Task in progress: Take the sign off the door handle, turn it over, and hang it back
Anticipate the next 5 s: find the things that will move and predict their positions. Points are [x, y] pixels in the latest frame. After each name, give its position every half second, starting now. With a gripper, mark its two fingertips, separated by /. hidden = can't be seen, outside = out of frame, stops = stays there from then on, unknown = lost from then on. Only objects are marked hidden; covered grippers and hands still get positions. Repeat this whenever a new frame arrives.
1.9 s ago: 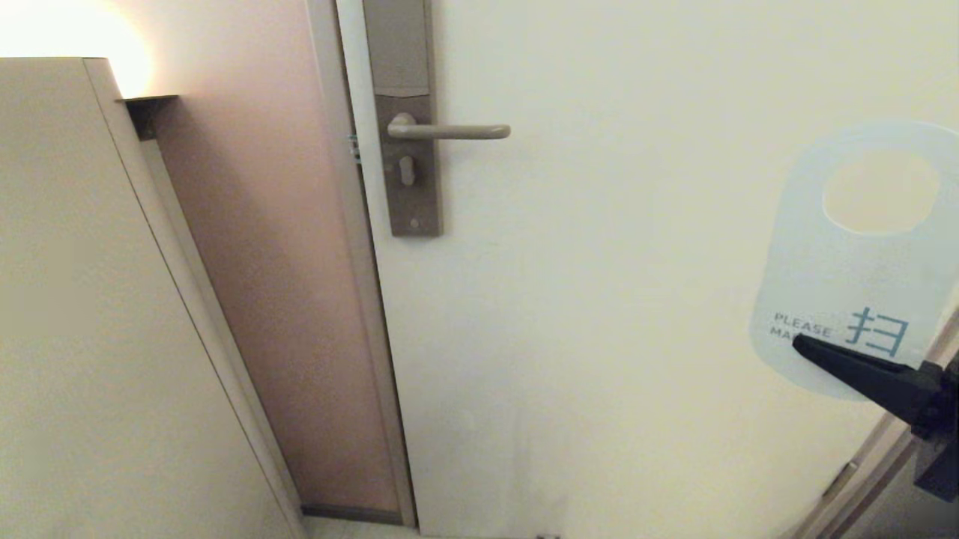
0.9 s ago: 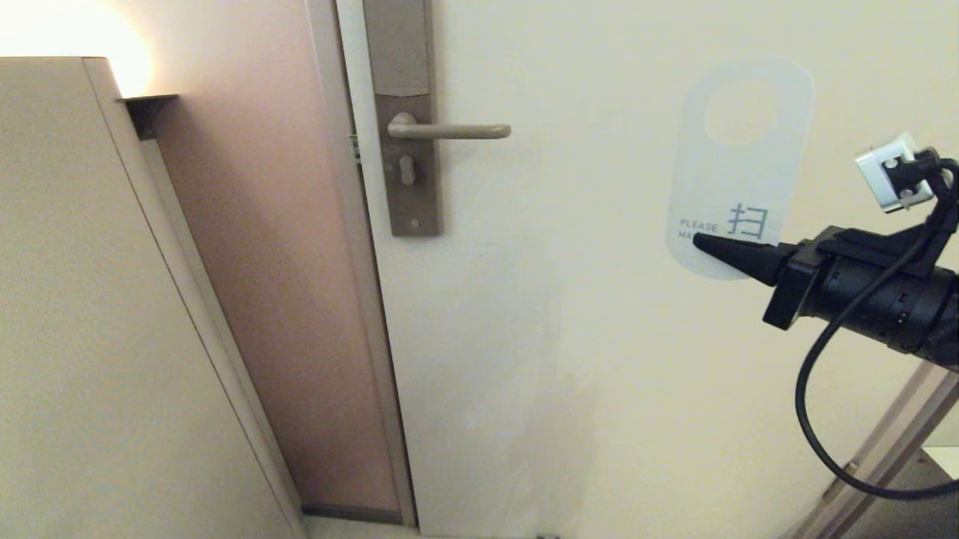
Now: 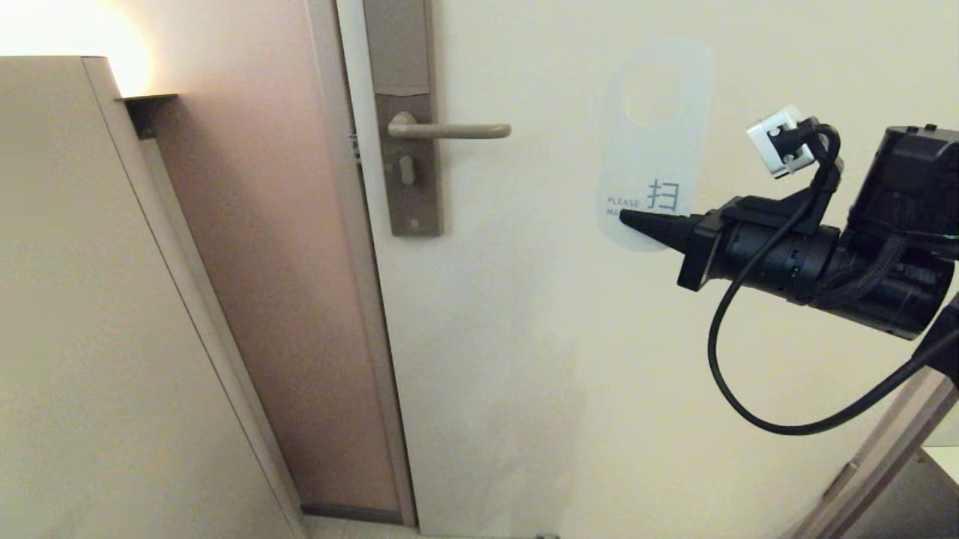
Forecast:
blue and white door hanger sign: [655, 145] [599, 141] [579, 145] [562, 150] [546, 155] [541, 160] [535, 168] [528, 165] [518, 164] stops
robot's right gripper: [624, 211]/[625, 210] [577, 202]/[578, 201] [545, 202]/[547, 202] [541, 200]/[542, 200] [536, 205]/[538, 205] [532, 207]/[533, 207] [527, 211]/[529, 211] [519, 209]/[521, 208] [507, 208]/[509, 208] stops

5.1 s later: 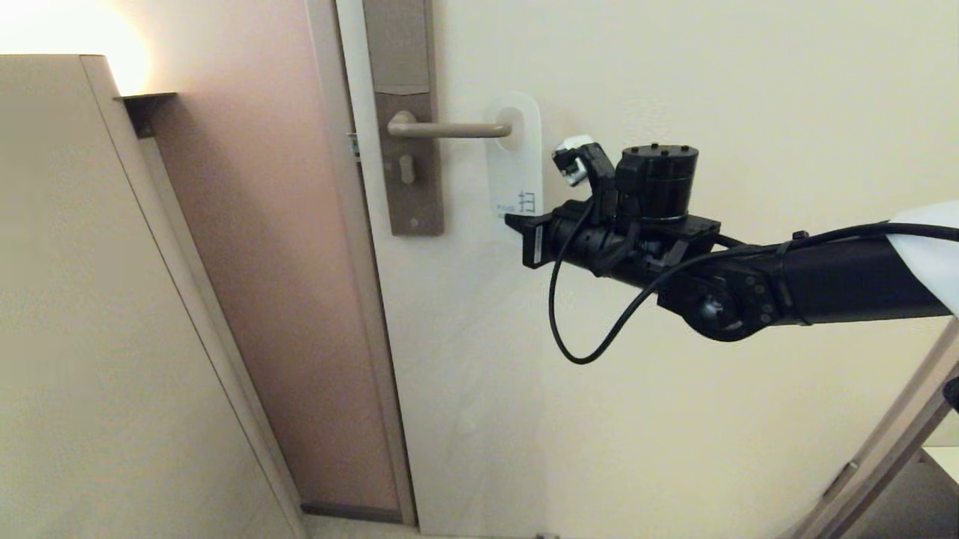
blue and white door hanger sign: [515, 168] [518, 163] [503, 165] [495, 164] [482, 165] [461, 168] [443, 178] stops
robot's right gripper: [509, 213]/[510, 212] [513, 208]/[514, 208] [500, 211]/[502, 210] [493, 211]/[495, 210] [475, 211]/[477, 211] [453, 211]/[455, 210] [432, 220]/[435, 219] [425, 225]/[428, 225] [403, 236]/[447, 219] [393, 237]/[457, 210] [431, 215]/[499, 190]

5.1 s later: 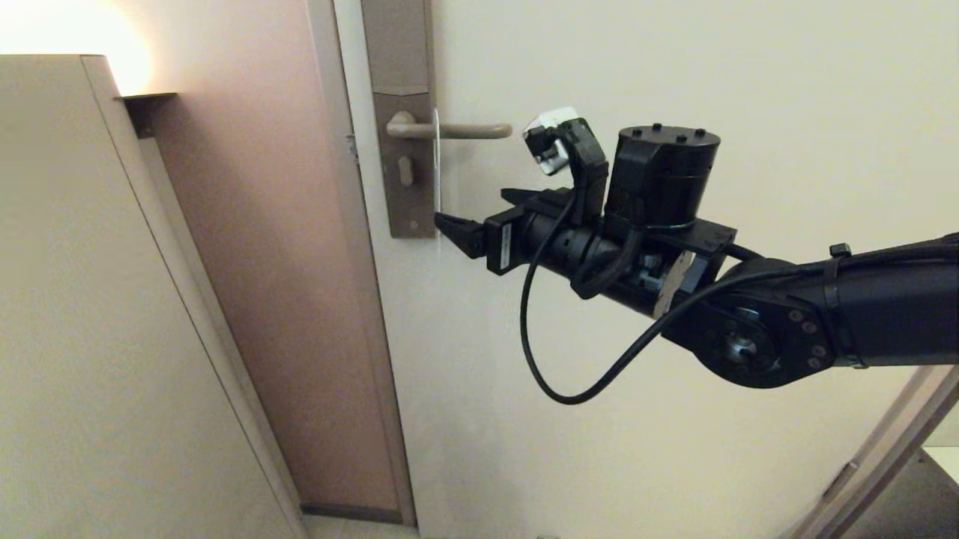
blue and white door hanger sign: [437, 181] [439, 181] [441, 181] [439, 182] [437, 183] [431, 185] [406, 183] stops
robot's right gripper: [434, 212]/[503, 188] [435, 205]/[507, 181] [452, 201]/[491, 187] [473, 209]/[474, 208] [460, 198]/[462, 198] [435, 180]/[436, 180] [397, 174]/[399, 174] [385, 173]/[387, 172] [376, 168]/[377, 167] [392, 172]/[394, 172] [398, 163]/[399, 163]

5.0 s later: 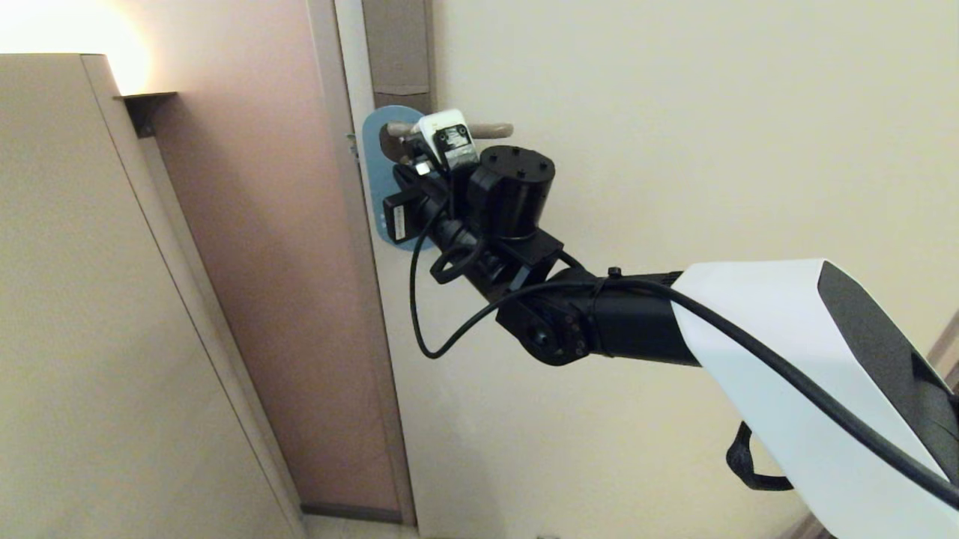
robot's right gripper: [398, 163]/[399, 163] [419, 181]/[420, 181] [555, 240]/[556, 240] [740, 245]/[742, 245] [871, 295]/[873, 295] [938, 427]/[940, 426] [953, 509]/[955, 509] outside outside stops

